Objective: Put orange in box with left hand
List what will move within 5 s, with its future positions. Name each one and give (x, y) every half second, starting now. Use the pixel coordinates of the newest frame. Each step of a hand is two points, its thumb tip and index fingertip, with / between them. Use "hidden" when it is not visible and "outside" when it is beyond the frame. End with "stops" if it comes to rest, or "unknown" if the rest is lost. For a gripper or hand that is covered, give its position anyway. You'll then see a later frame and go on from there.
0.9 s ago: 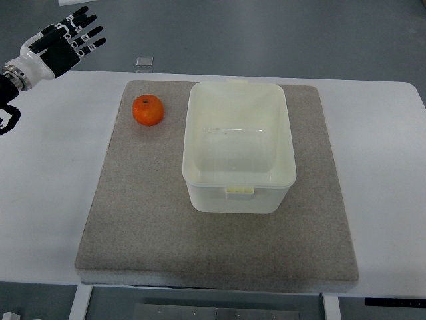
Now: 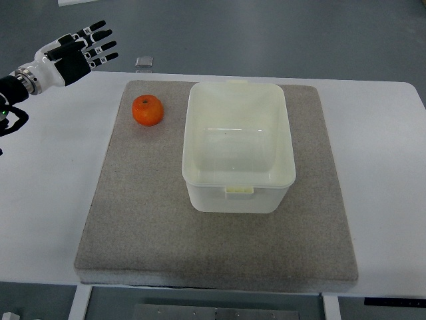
orange: (148, 110) (148, 110) (148, 110) (148, 110) (147, 109) (145, 104) (143, 99) (143, 66) (186, 72) (221, 99) (230, 120)
left robot hand: (84, 44)/(104, 23) (101, 66)/(124, 37) (121, 92)/(141, 54) (137, 118)/(153, 75) (140, 129)/(160, 89) (141, 123)/(159, 89) (142, 117)/(158, 90) (143, 88)/(160, 56) (181, 97)/(209, 64) (211, 121)/(248, 88) (218, 136)/(259, 101)

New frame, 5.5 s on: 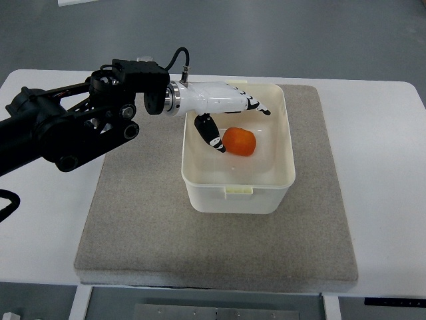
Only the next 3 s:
orange: (239, 141) (243, 138) (246, 134) (249, 131) stops
left robot hand: (224, 151)/(270, 113) (205, 114)/(233, 76) (187, 77)/(196, 38) (159, 48)/(158, 10) (98, 44)/(120, 17) (87, 52)/(114, 27) (87, 55)/(114, 29)

